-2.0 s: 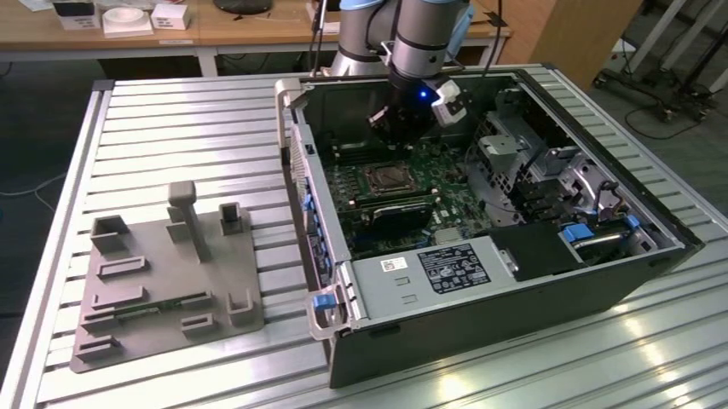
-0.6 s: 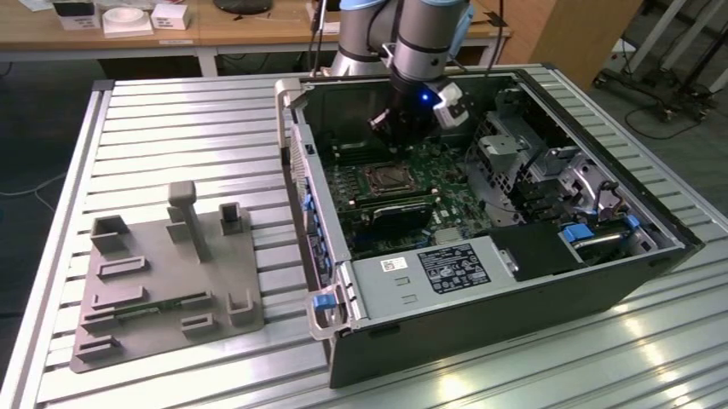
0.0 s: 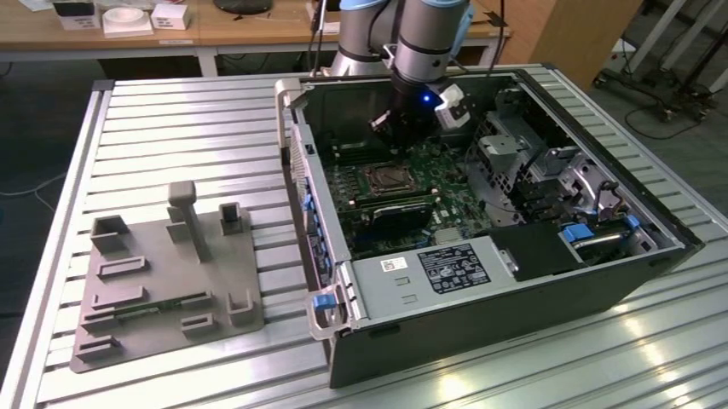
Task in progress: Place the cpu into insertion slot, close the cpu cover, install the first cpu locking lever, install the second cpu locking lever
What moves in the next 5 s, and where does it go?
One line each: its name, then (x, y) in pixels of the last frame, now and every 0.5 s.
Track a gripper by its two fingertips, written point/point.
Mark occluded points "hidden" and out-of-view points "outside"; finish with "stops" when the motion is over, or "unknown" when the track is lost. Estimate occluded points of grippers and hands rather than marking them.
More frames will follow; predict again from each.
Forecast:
gripper: (396, 162)/(396, 162) (398, 162)/(398, 162) (399, 160)/(399, 160) (399, 161)/(399, 161) (401, 163)/(401, 163) (402, 165)/(402, 165) (403, 166)/(403, 166) (405, 168)/(405, 168) stops

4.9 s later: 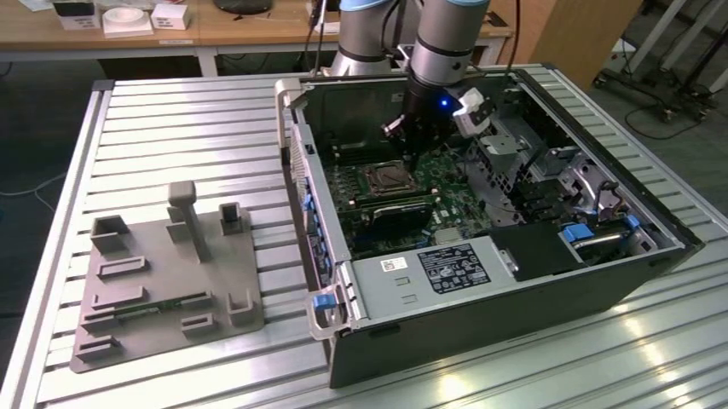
gripper: (408, 169)/(408, 169) (409, 170)/(409, 170) (411, 173)/(411, 173) (414, 178)/(414, 178) (415, 181)/(415, 181) (413, 182)/(412, 182) (407, 182)/(407, 182) (402, 184)/(401, 184) (395, 186)/(395, 186) (390, 188)/(390, 188) (386, 190)/(386, 190)

